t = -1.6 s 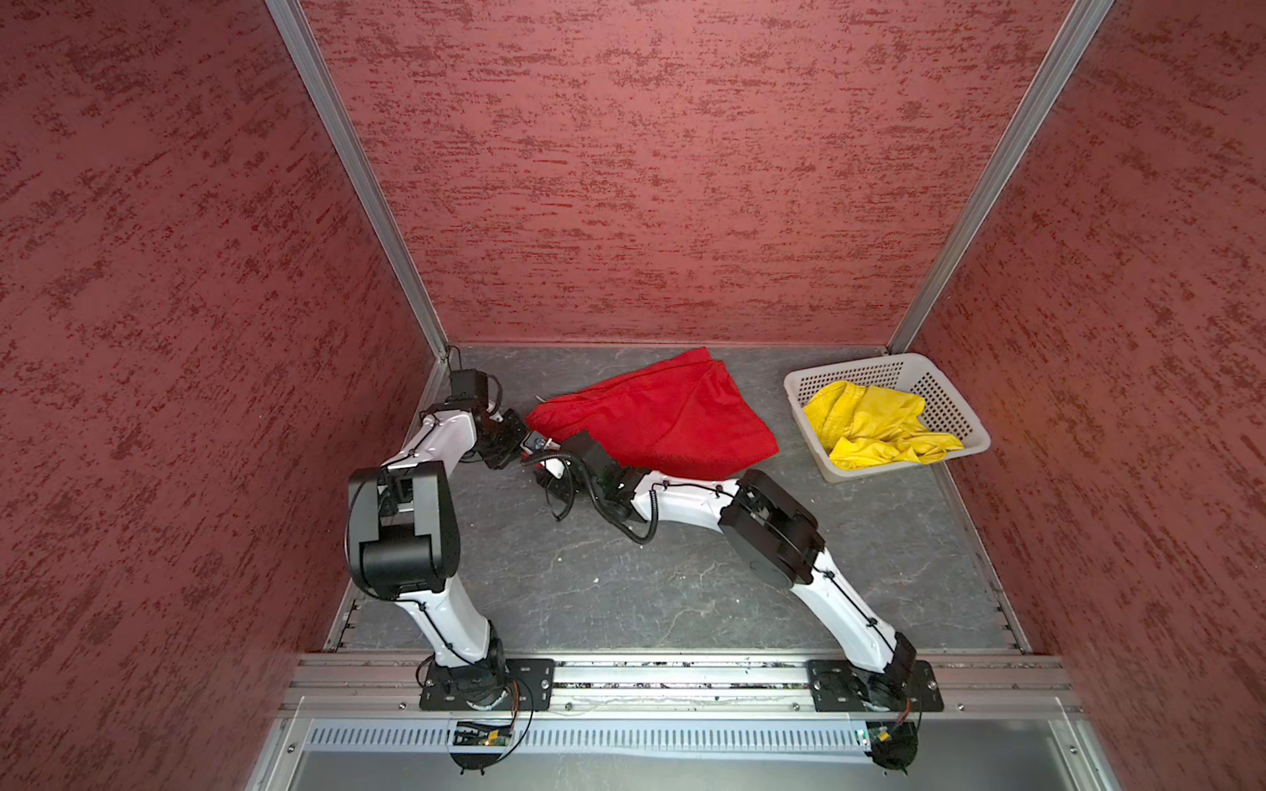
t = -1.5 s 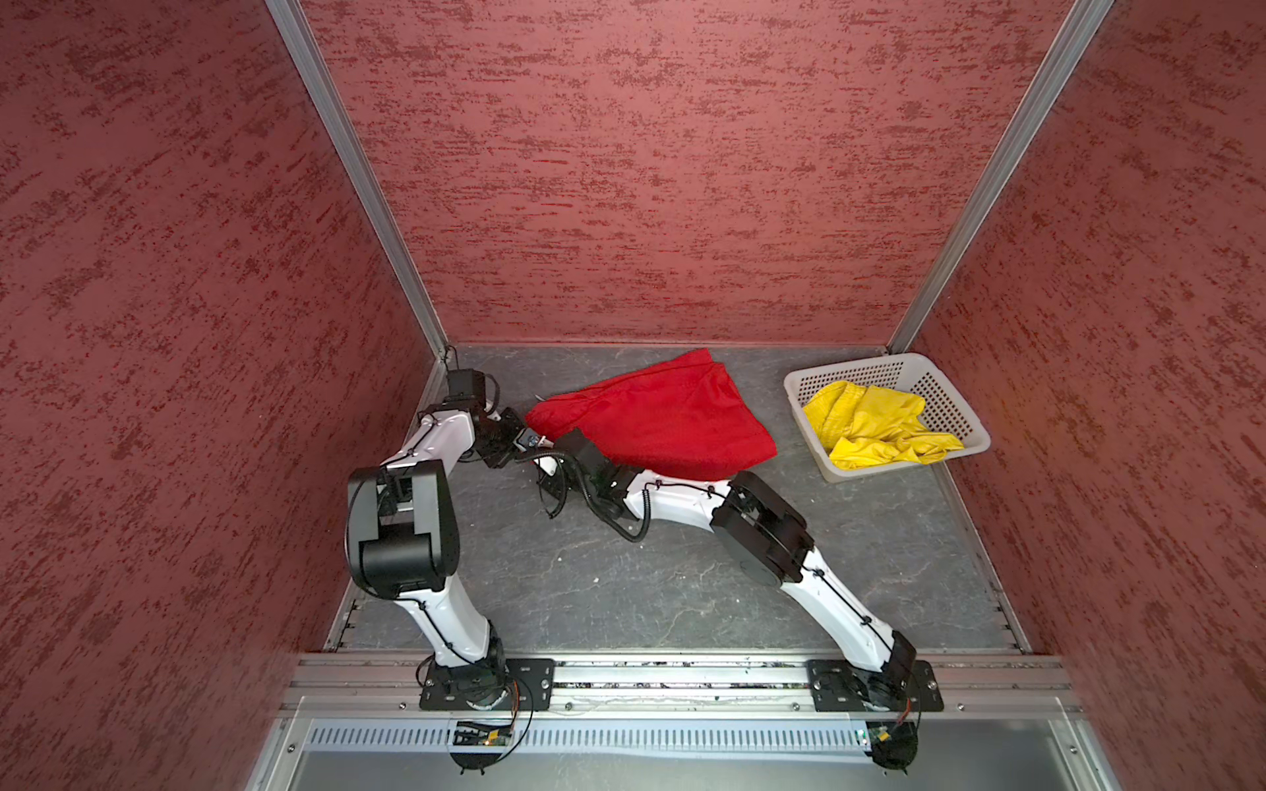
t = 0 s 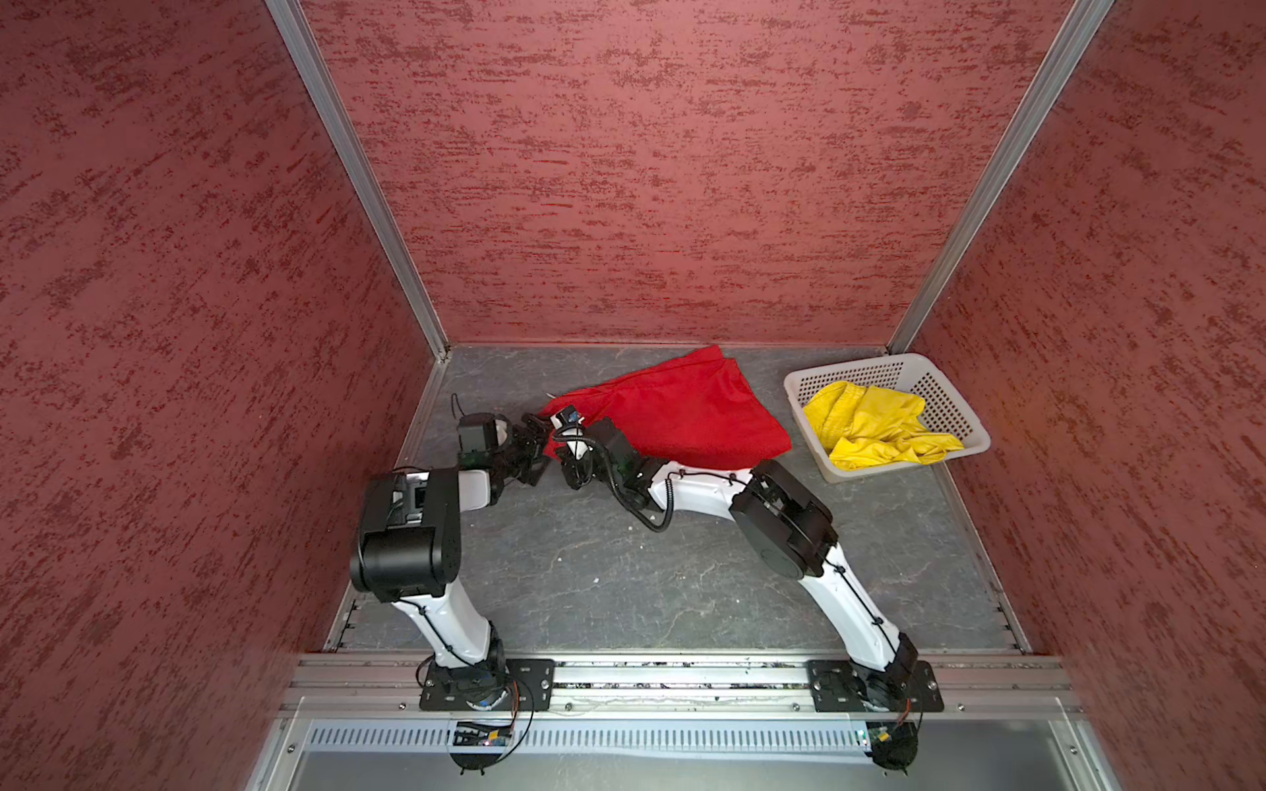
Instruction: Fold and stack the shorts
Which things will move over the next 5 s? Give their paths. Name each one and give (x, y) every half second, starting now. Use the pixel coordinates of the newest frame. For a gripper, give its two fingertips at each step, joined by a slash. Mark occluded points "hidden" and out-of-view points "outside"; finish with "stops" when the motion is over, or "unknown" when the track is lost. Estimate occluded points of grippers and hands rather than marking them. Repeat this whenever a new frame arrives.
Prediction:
red shorts: (675, 413) (631, 423) (604, 434) (613, 449) (625, 462) (629, 467) (637, 468) stops
robot's left gripper: (549, 457)/(558, 420) (544, 435)/(545, 432) (520, 439)/(522, 436) (519, 437)/(522, 435) (554, 426)/(557, 425) (556, 421)/(560, 420) (627, 406)/(633, 405) (649, 446)/(692, 440) (615, 429)/(645, 415) (558, 490)/(592, 463) (564, 482)/(595, 452)
robot's right gripper: (557, 450)/(558, 449) (558, 466)/(576, 453) (630, 392)/(640, 392) (578, 473)/(586, 472) (601, 472)/(609, 474) (681, 447)/(688, 451) (671, 459)/(680, 463) (702, 462)/(714, 468) (700, 430)/(721, 436) (685, 456)/(685, 456) (691, 461)/(701, 462)

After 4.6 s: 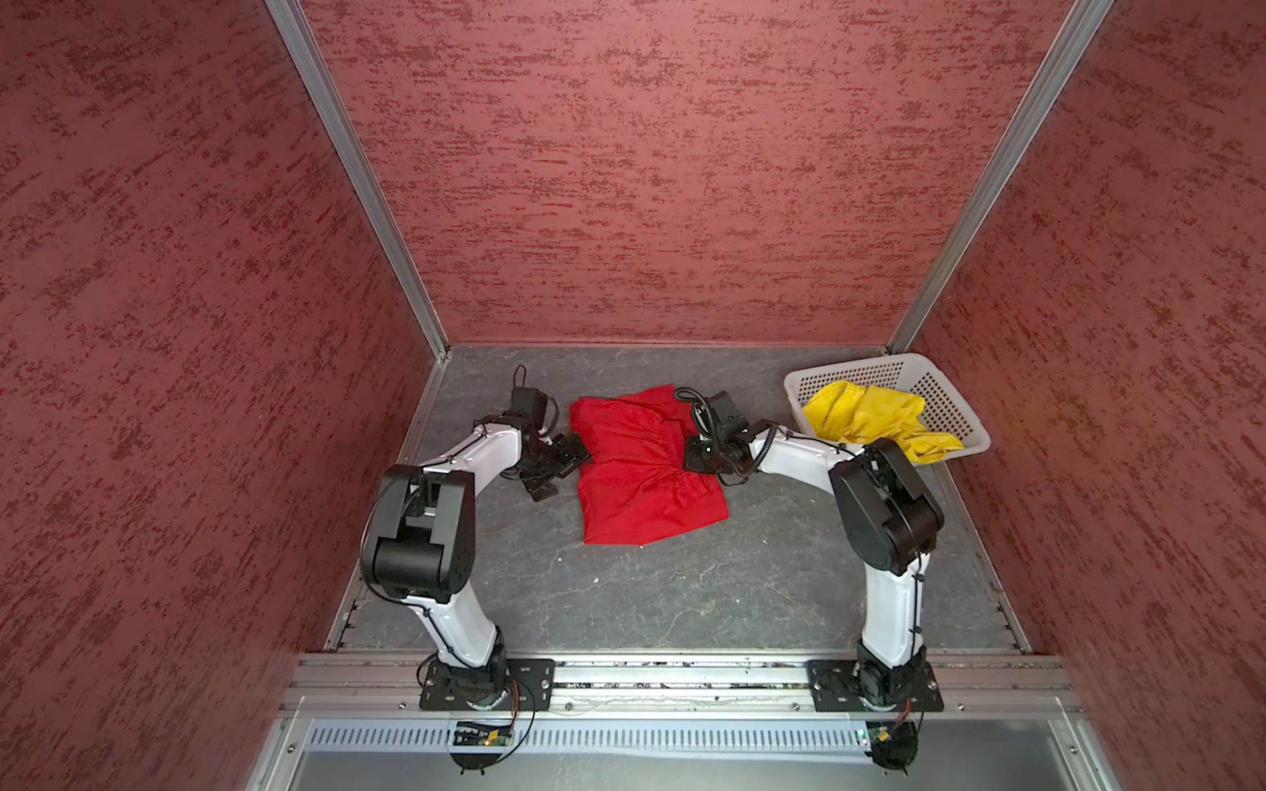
robot's left gripper: (559, 489)/(593, 462) (560, 478)/(590, 447) (562, 449)/(586, 418) (571, 434)/(587, 411) (581, 423)/(583, 421) (579, 421)/(586, 412) (552, 446)/(576, 418) (504, 484)/(527, 446) (533, 497)/(556, 460) (587, 472)/(608, 440) (586, 423)/(586, 422)
robot's right gripper: (689, 461)/(690, 461) (691, 455)/(707, 455) (612, 499)/(634, 479) (583, 555)/(601, 526) (600, 537)/(601, 537) (605, 559)/(613, 550) (574, 495)/(600, 476) (584, 505)/(611, 490) (608, 483)/(609, 483) (600, 479)/(600, 479) (614, 484)/(632, 481)

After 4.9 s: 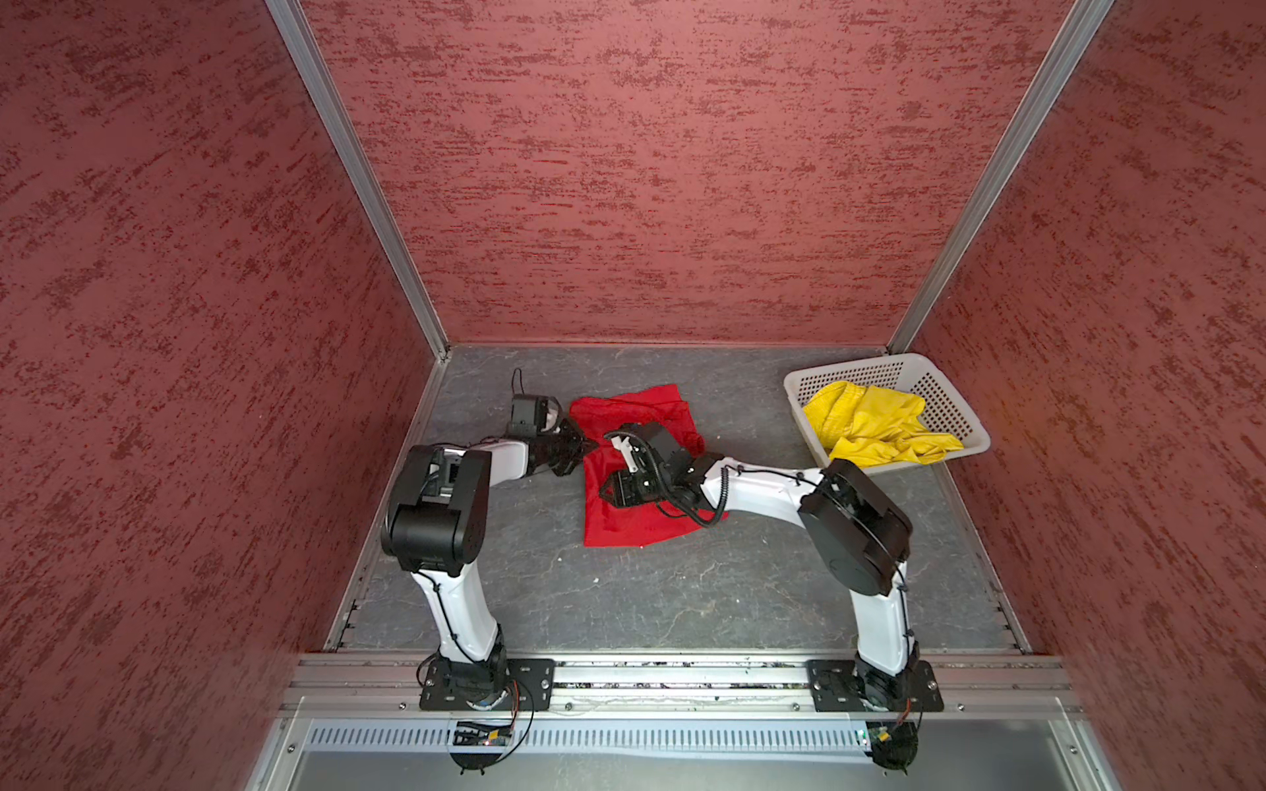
red shorts: (641, 467) (586, 423) (522, 411) (510, 413) stops
yellow shorts: (874, 425) (874, 425) (874, 425) (874, 425) (874, 425) (870, 427) (841, 401) (833, 345) (802, 330) (736, 380) (713, 399)
white plastic basket: (886, 413) (886, 413) (886, 413) (886, 413) (886, 413) (884, 413) (858, 390) (845, 386) (836, 383) stops
robot's left gripper: (596, 445)/(596, 444) (540, 402)/(540, 401) (475, 390)/(476, 390) (448, 412)/(474, 400) (456, 361)/(500, 339) (565, 403)/(604, 392) (578, 420)/(618, 408) (584, 419)/(624, 406) (580, 405)/(618, 391) (546, 375)/(589, 353) (558, 415)/(598, 393)
robot's right gripper: (602, 491)/(618, 488) (678, 436)/(698, 438) (690, 450)/(709, 453) (692, 450)/(713, 454) (815, 375)/(862, 394) (834, 404)/(876, 420) (822, 386)/(822, 386) (818, 339)/(819, 339) (859, 228)/(861, 228) (779, 309)/(780, 309) (690, 366)/(707, 369)

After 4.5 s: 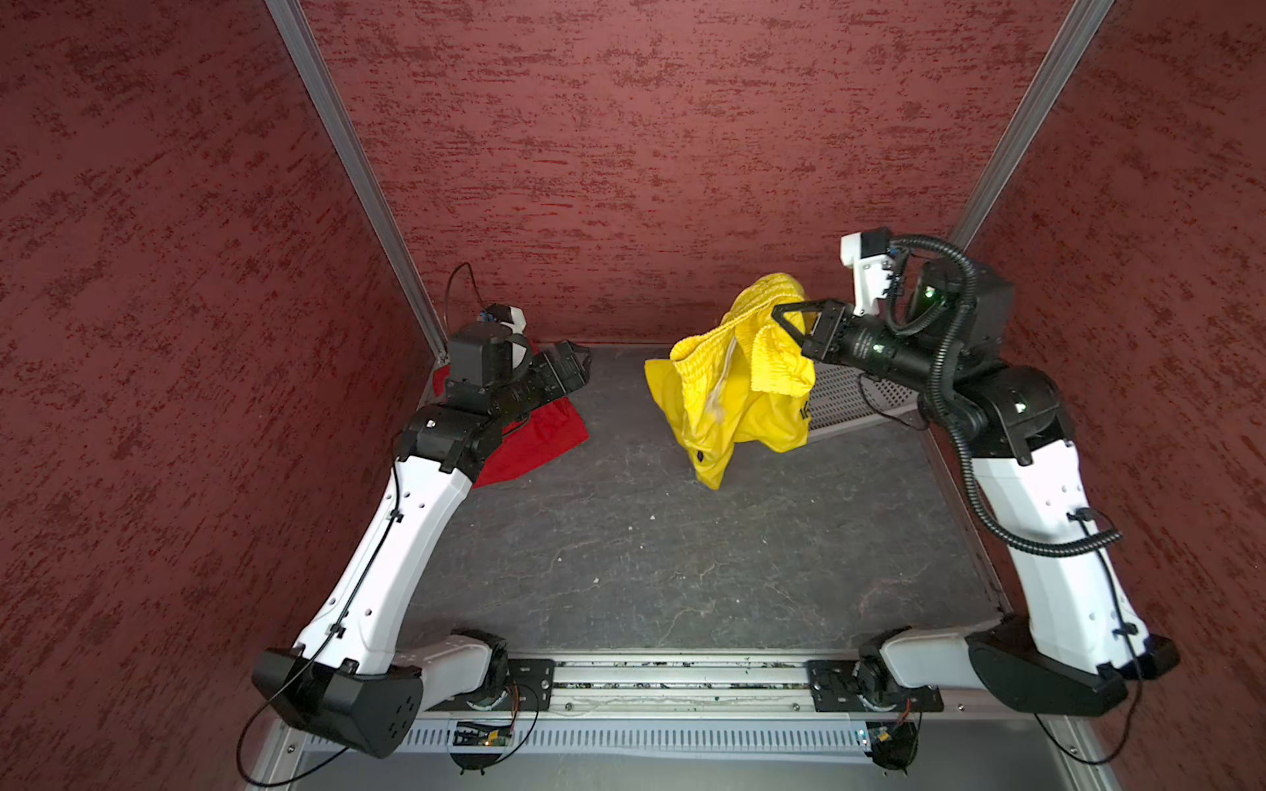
yellow shorts: (736, 380) (713, 399) (690, 418) (677, 429) (679, 437) (685, 457) (705, 469) stops
robot's left gripper: (546, 375)/(589, 353) (558, 415)/(598, 393) (596, 440)/(632, 421) (621, 409)/(652, 393) (640, 408)/(646, 404) (611, 410)/(612, 410) (567, 391)/(567, 390) (570, 433)/(594, 408) (622, 503)/(655, 489) (625, 513)/(654, 504) (635, 516)/(643, 514)
robot's right gripper: (779, 309)/(780, 309) (690, 366)/(707, 369) (732, 405)/(758, 403) (670, 501)/(696, 492) (683, 474)/(684, 474) (727, 484)/(728, 484) (824, 481)/(825, 481) (793, 482)/(793, 482) (786, 475)/(787, 475) stops

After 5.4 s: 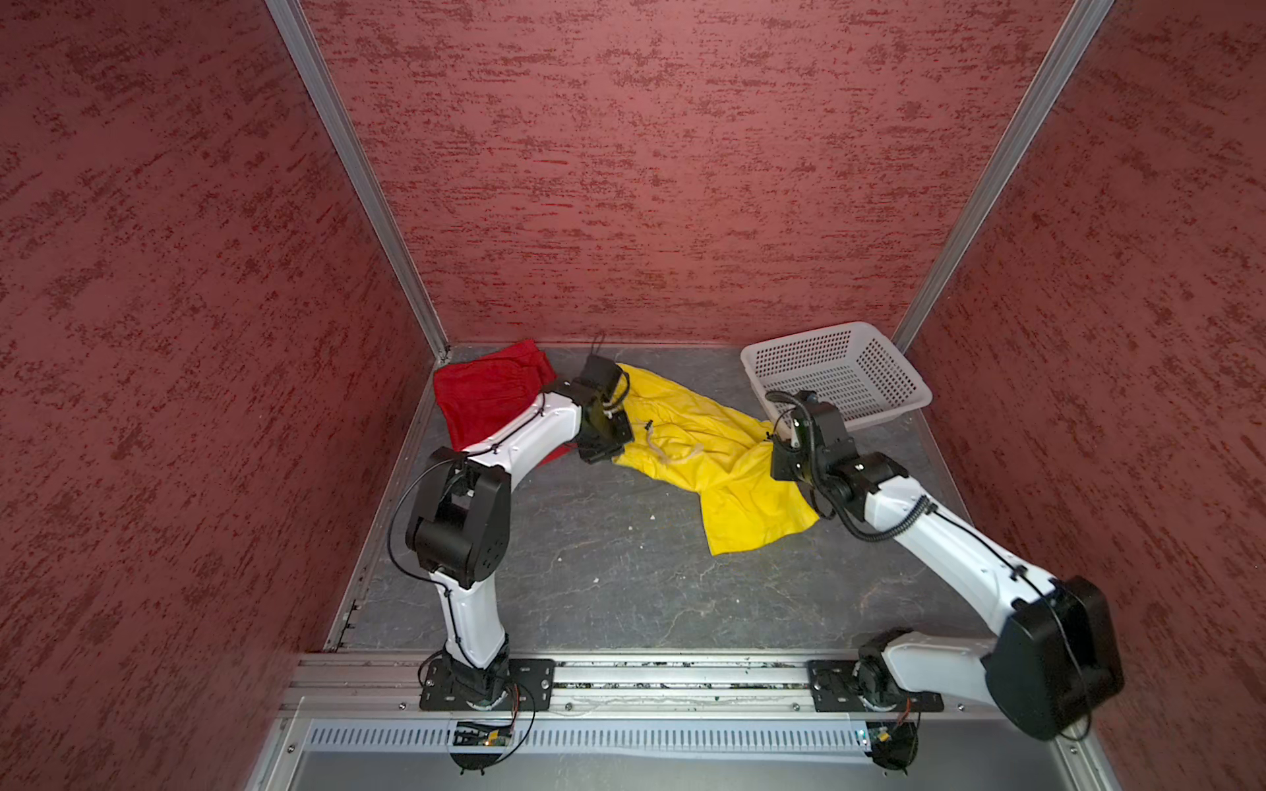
yellow shorts: (714, 455) (699, 396) (683, 346) (658, 439) (650, 500) (657, 518) stops
white plastic basket: (835, 382) (835, 382) (835, 382) (835, 382) (835, 382) (834, 381) (829, 373) (817, 358) stops
robot's left gripper: (622, 451)/(622, 450) (597, 290)/(597, 289) (553, 306)/(553, 306) (547, 506)/(548, 506) (526, 530)/(549, 505) (559, 515)/(575, 502) (589, 471)/(616, 455) (649, 444)/(674, 435) (637, 483)/(660, 475) (640, 479)/(658, 471) (633, 481)/(646, 474)
robot's right gripper: (783, 451)/(783, 451) (767, 287)/(767, 287) (793, 304)/(793, 304) (758, 497)/(759, 497) (775, 462)/(806, 470) (821, 456)/(821, 456) (819, 421)/(819, 421) (769, 429)/(784, 440) (747, 441)/(748, 442) (689, 443)/(690, 443) (742, 482)/(762, 485)

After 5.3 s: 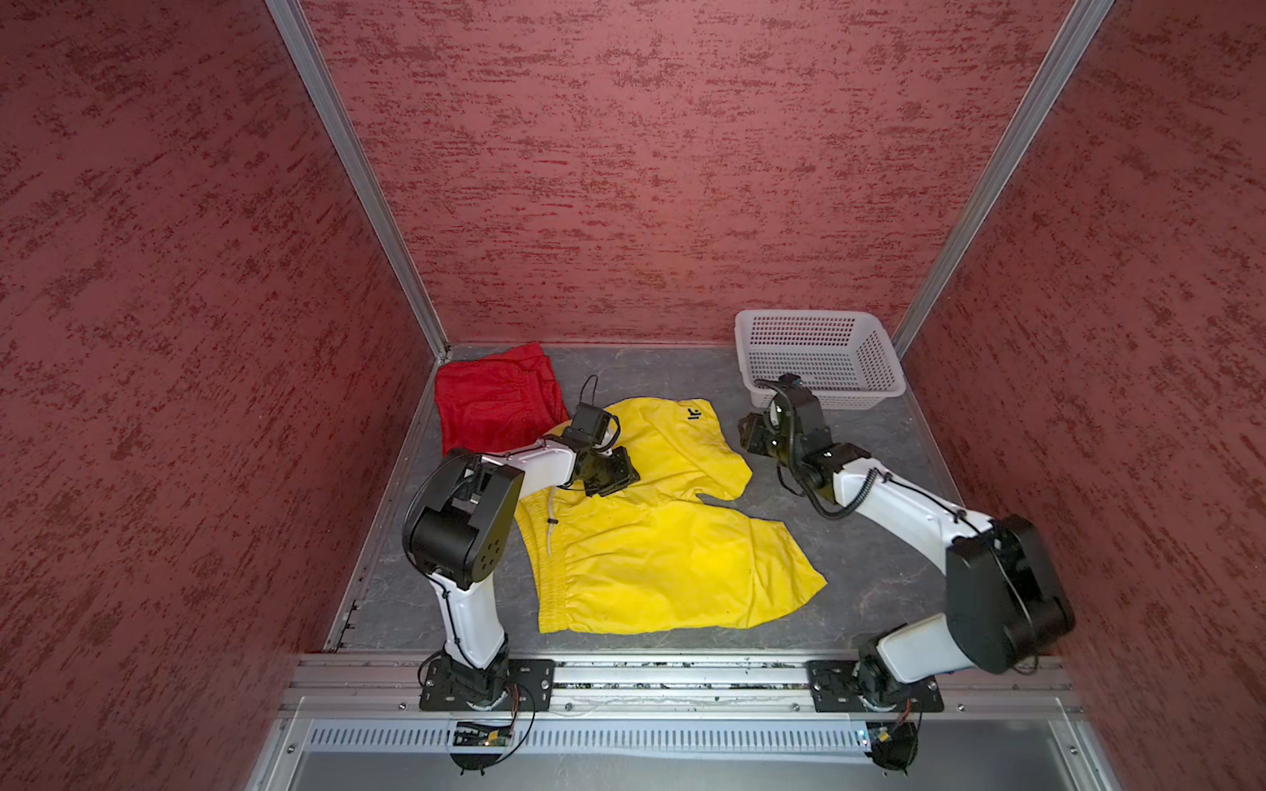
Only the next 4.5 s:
yellow shorts: (653, 524) (653, 524) (653, 521) (653, 518) (651, 516) (651, 516) (651, 516) (653, 514) (664, 503) (669, 496)
robot's left gripper: (625, 487)/(637, 481) (625, 486)/(638, 481) (626, 486)/(639, 481) (627, 474)/(641, 469) (619, 438)/(640, 430) (574, 505)/(604, 491) (560, 526)/(590, 511) (561, 526)/(588, 510) (571, 507)/(596, 492) (582, 508)/(615, 492)
robot's right gripper: (739, 424)/(759, 429) (693, 418)/(712, 421) (690, 391)/(708, 396) (696, 384)/(712, 391) (714, 403)/(728, 408) (761, 467)/(773, 475) (748, 460)/(759, 471) (740, 455)/(743, 460) (770, 447)/(775, 452) (775, 472)/(793, 483)

